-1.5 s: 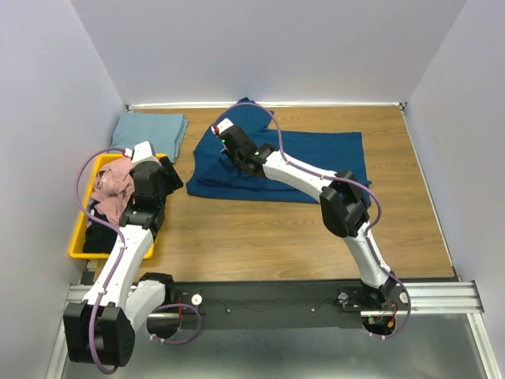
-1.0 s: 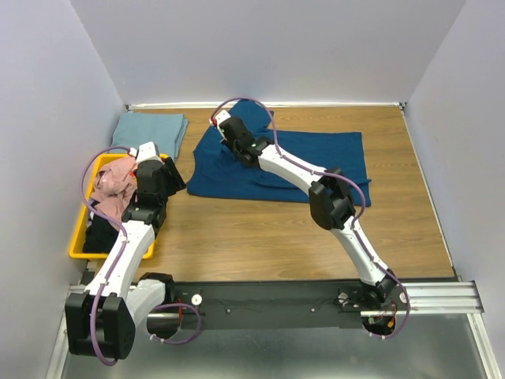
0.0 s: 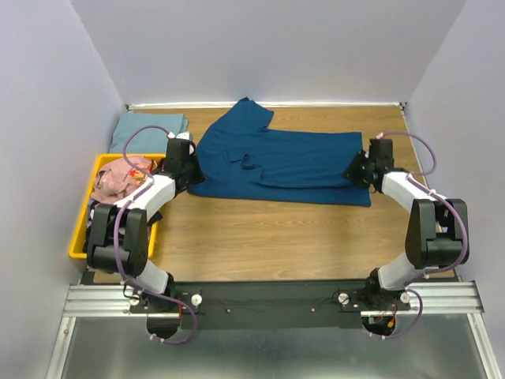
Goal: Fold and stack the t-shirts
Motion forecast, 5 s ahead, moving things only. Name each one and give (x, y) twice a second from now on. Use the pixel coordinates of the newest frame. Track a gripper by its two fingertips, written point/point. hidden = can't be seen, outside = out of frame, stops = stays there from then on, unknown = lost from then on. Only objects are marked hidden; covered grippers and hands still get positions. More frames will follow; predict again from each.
robot's left gripper: (201, 176)/(203, 176) (200, 186)/(201, 186) (197, 206)/(201, 205) (192, 196)/(201, 193) (190, 182)/(198, 181) (194, 190)/(203, 188) (197, 198)/(202, 196) stops
robot's right gripper: (341, 175)/(349, 179) (360, 193)/(364, 200) (374, 198)/(377, 205) (314, 180)/(317, 183) (262, 179)/(265, 180) (237, 188)/(241, 188) (240, 184)/(245, 183) (251, 173)/(256, 172) (268, 155)/(273, 155) (231, 176)/(235, 174) (227, 174)/(231, 173)

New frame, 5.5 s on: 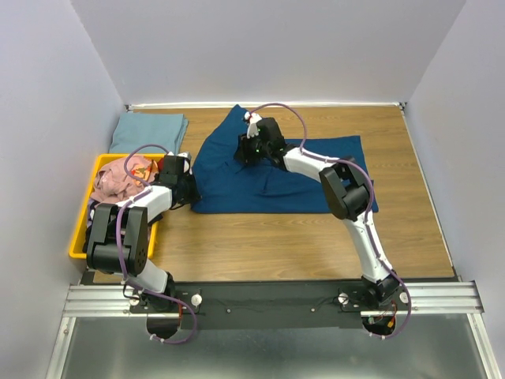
robot's left gripper: (199, 198)/(199, 198) (199, 198)/(199, 198) (199, 198)/(199, 198) (199, 198)/(199, 198) (200, 199)/(200, 199) (194, 199)/(197, 199) (188, 189)/(197, 187) (206, 210)/(211, 209) (204, 215)/(208, 214) (192, 153)/(203, 151) (201, 135)/(211, 135)
robot's right gripper: (234, 158)/(240, 155) (238, 157)/(251, 158) (236, 160)/(247, 167) (232, 159)/(242, 166) (229, 144)/(238, 152) (252, 149)/(262, 155) (330, 158)/(342, 166) (366, 194)/(375, 207) (387, 203)/(392, 218) (376, 147)/(386, 157) (357, 148)/(370, 154)

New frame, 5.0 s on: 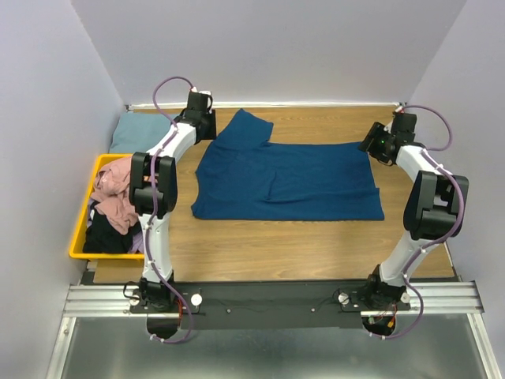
robot's left gripper: (201, 135)/(211, 135) (205, 142)/(214, 143) (210, 142)/(213, 143) (212, 144)/(212, 144) (212, 143)/(212, 143) (212, 144)/(212, 144) (212, 143)/(212, 143) (210, 143)/(210, 143) (207, 133)/(207, 133) (204, 145)/(204, 145) (203, 167)/(203, 167)
robot's right gripper: (358, 148)/(371, 154) (357, 149)/(370, 155) (358, 144)/(371, 149) (356, 143)/(370, 146) (356, 141)/(363, 142) (357, 144)/(365, 144) (359, 143)/(361, 143) (360, 142)/(360, 142) (367, 133)/(367, 133) (373, 150)/(373, 150) (374, 164)/(374, 164)

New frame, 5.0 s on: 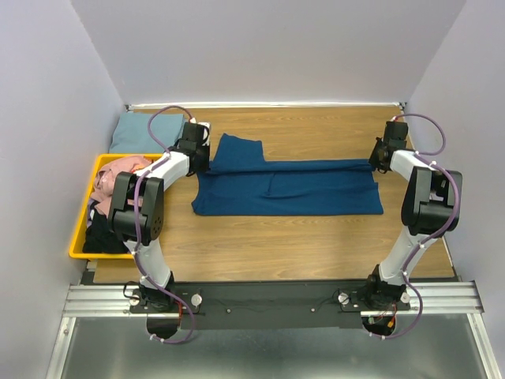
robot's left gripper: (203, 167)/(203, 167) (203, 172)/(203, 172) (197, 175)/(213, 175) (174, 163)/(198, 162) (168, 171)/(193, 169) (169, 170)/(193, 168) (169, 171)/(194, 169) (171, 171)/(195, 170) stops
robot's right gripper: (374, 164)/(374, 164) (373, 167)/(373, 167) (363, 145)/(375, 150) (278, 144)/(286, 145) (259, 146)/(266, 147) (255, 147)/(255, 147) (249, 154)/(249, 154) (249, 190)/(249, 190) (249, 200)/(249, 200) (255, 211)/(255, 211) (250, 196)/(259, 192)

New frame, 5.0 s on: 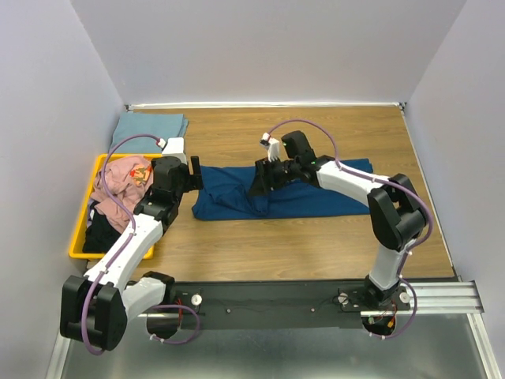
robot's left gripper: (174, 173)/(198, 172) (174, 173)/(198, 172) (174, 172)/(198, 171) (174, 172)/(198, 171) (174, 173)/(194, 170) (191, 170)/(206, 167) (195, 172)/(204, 170) (193, 170)/(193, 170) (187, 167)/(198, 164) (183, 155)/(204, 154) (178, 166)/(200, 165)
robot's right gripper: (248, 195)/(258, 190) (236, 188)/(244, 185) (236, 187)/(236, 187) (229, 209)/(229, 209) (229, 231)/(231, 230) (310, 151)/(315, 152) (351, 152)/(358, 157) (356, 161)/(361, 166) (358, 153)/(364, 158) (336, 154)/(346, 157) (307, 165)/(317, 165)

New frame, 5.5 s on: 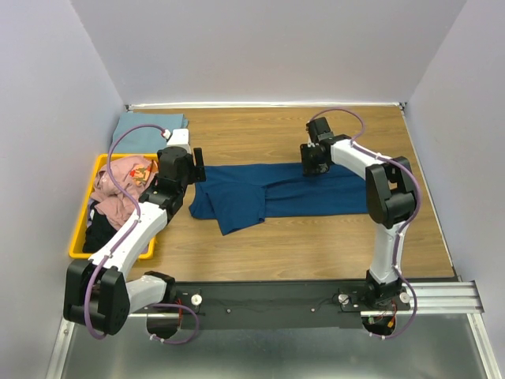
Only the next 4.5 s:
robot's left gripper: (179, 166)/(200, 165) (179, 166)/(200, 165) (179, 166)/(200, 166) (179, 167)/(200, 166) (180, 167)/(200, 166) (195, 162)/(212, 161) (199, 170)/(211, 168) (199, 163)/(211, 161) (196, 155)/(213, 152) (206, 219)/(221, 217)
robot's right gripper: (304, 175)/(314, 174) (309, 187)/(320, 186) (288, 171)/(299, 170) (267, 188)/(276, 186) (280, 186)/(290, 184) (339, 158)/(348, 162) (345, 160)/(351, 165) (356, 153)/(361, 160) (327, 156)/(334, 161) (271, 207)/(277, 210)

